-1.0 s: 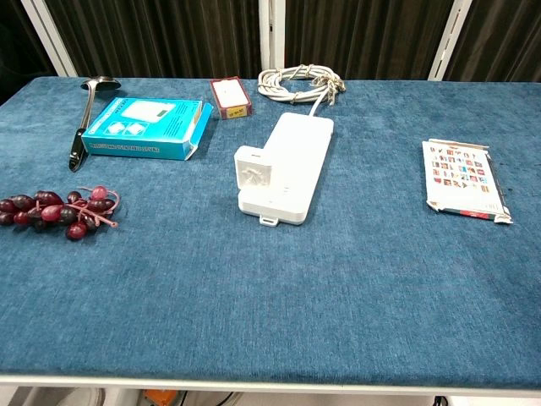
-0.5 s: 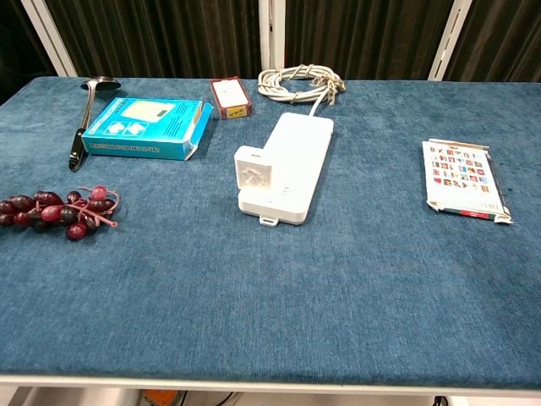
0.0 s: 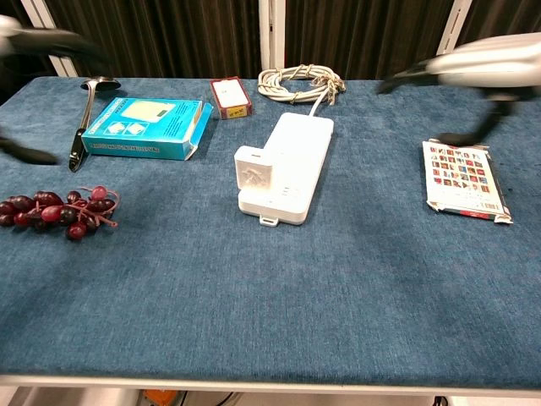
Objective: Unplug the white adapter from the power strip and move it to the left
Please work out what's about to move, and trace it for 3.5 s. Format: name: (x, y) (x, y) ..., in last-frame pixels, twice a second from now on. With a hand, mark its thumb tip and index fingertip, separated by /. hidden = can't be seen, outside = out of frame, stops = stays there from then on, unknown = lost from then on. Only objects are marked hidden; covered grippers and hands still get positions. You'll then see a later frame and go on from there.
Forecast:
white adapter: (254, 168) (254, 168) (255, 168) (255, 168) (254, 165) (248, 157) (214, 137) (139, 162)
left robot hand: (57, 161)/(108, 64) (211, 187)/(265, 124) (250, 191)/(290, 152) (258, 188)/(283, 167) (257, 183)/(277, 167) (252, 174)/(271, 156) (221, 156)/(242, 126) (154, 182)/(184, 123)
right robot hand: (438, 138)/(379, 91) (348, 151)/(298, 118) (345, 156)/(299, 130) (343, 159)/(299, 135) (343, 161)/(298, 136) (345, 165)/(297, 138) (357, 154)/(310, 126) (413, 99)/(358, 58)

